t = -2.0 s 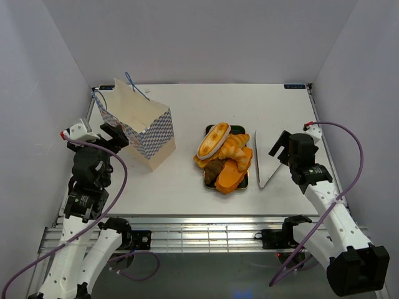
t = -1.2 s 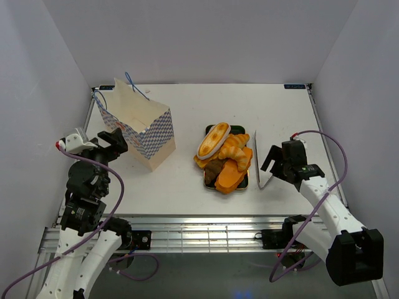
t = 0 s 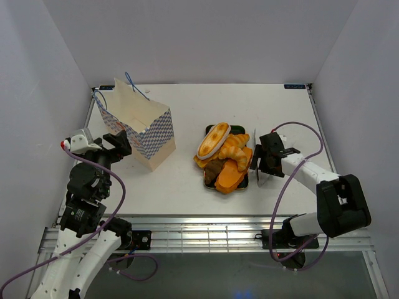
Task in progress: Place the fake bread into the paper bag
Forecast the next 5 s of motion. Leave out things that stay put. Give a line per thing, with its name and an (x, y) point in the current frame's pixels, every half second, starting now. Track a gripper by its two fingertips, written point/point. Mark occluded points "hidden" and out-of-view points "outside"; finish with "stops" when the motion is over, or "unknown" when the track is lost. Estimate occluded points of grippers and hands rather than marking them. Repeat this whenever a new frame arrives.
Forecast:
metal tongs: (265, 159) (264, 156) (266, 156) (266, 155) (267, 154) (269, 149) (267, 149) (262, 161) (258, 169) (256, 170) (255, 163)
golden curved croissant: (234, 156) (234, 156) (234, 156) (234, 156) (234, 156) (234, 156) (234, 156) (234, 156) (234, 156) (233, 155) (229, 149)
robot's right gripper: (255, 168)/(274, 173) (256, 166)/(272, 170) (261, 166)/(269, 168) (262, 165)/(271, 167) (263, 160)/(274, 162) (267, 153)/(280, 154) (263, 158)/(275, 157) (261, 169)/(271, 167) (259, 179)/(269, 178) (258, 181)/(264, 180) (258, 173)/(263, 173)

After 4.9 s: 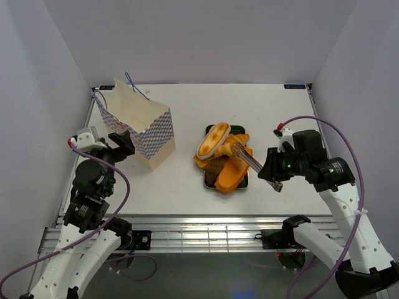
metal tongs: (256, 166) (249, 144) (221, 117) (185, 106) (171, 106) (169, 97) (179, 95) (230, 134) (245, 167) (239, 177) (237, 175)
golden curved croissant: (230, 151) (219, 130) (185, 104) (145, 96) (137, 101) hidden hidden hidden hidden hidden hidden
robot's right gripper: (258, 175)/(263, 174) (254, 154)/(259, 153) (225, 129)/(229, 127) (191, 116)/(194, 114) (178, 116)/(182, 114) (176, 110)/(182, 106) (188, 110)/(194, 106) (235, 149)/(243, 145) (247, 180)/(256, 178) (240, 187)/(248, 186) (237, 185)/(246, 184)

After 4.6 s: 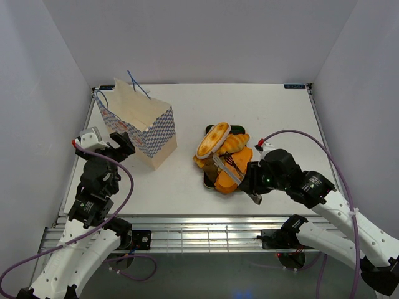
metal tongs: (238, 176) (237, 175) (237, 175) (234, 178) (234, 173) (236, 157) (222, 130) (186, 101) (169, 103) (170, 100) (193, 104)
dark brown croissant: (212, 167) (213, 168) (214, 170) (214, 170) (214, 163) (212, 143) (196, 119) (158, 93) (145, 98) hidden hidden
robot's right gripper: (238, 187)/(247, 185) (237, 185)/(246, 183) (238, 183)/(246, 182) (236, 188)/(245, 187) (234, 187)/(240, 187) (244, 170)/(250, 169) (229, 145)/(235, 143) (193, 114)/(199, 112) (176, 117)/(182, 115) (174, 114)/(181, 111) (201, 112)/(209, 107)

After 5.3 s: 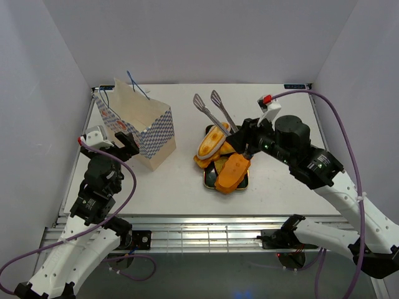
metal tongs: (224, 123) (249, 150) (253, 161) (250, 162) (248, 163) (247, 164) (251, 151) (251, 152) (251, 154) (244, 156) (239, 154)
robot's right gripper: (226, 138)/(236, 135) (248, 160)/(259, 160) (250, 171)/(261, 171) (248, 171)/(257, 170) (245, 173)/(252, 172) (245, 174)/(250, 174) (250, 161)/(255, 160) (249, 155)/(254, 154) (250, 165)/(261, 163) (242, 165)/(253, 163) (238, 163)/(248, 162)

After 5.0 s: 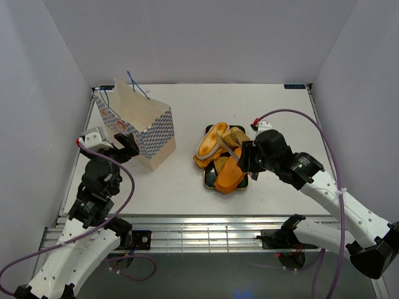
metal tongs: (239, 154) (241, 151) (248, 147) (245, 132) (216, 113) (181, 105) (171, 110) (178, 110) (222, 119) (244, 140) (249, 143)
golden ridged bread roll: (235, 137) (237, 136) (239, 133) (229, 116) (188, 97) (142, 92) (137, 102) hidden hidden hidden hidden
robot's right gripper: (238, 163)/(248, 162) (240, 160)/(249, 160) (247, 155)/(254, 155) (248, 142)/(253, 141) (221, 124)/(225, 122) (189, 118)/(192, 115) (181, 125)/(185, 121) (183, 121)/(189, 118) (226, 134)/(234, 131) (243, 152)/(253, 152) (247, 151)/(255, 153)

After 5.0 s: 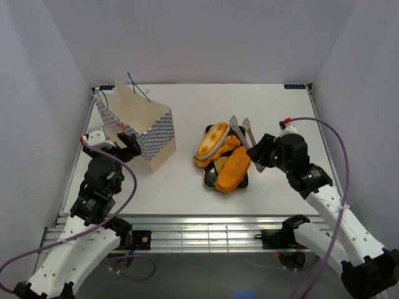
metal tongs: (249, 143) (245, 143) (243, 142) (240, 143) (237, 144) (238, 140) (238, 117) (231, 99) (200, 94) (172, 86) (153, 79)
long oval bread with white sides: (212, 141) (212, 141) (212, 141) (212, 141) (212, 140) (211, 136) (209, 107) (197, 83) (161, 84) (134, 80) (120, 80)
robot's right gripper: (247, 151)/(255, 153) (243, 148)/(250, 152) (244, 148)/(250, 153) (241, 149)/(247, 154) (238, 151)/(243, 156) (239, 147)/(243, 151) (245, 130)/(249, 131) (242, 114)/(245, 113) (213, 114)/(215, 111) (183, 103)/(186, 100) (163, 93)/(168, 89)

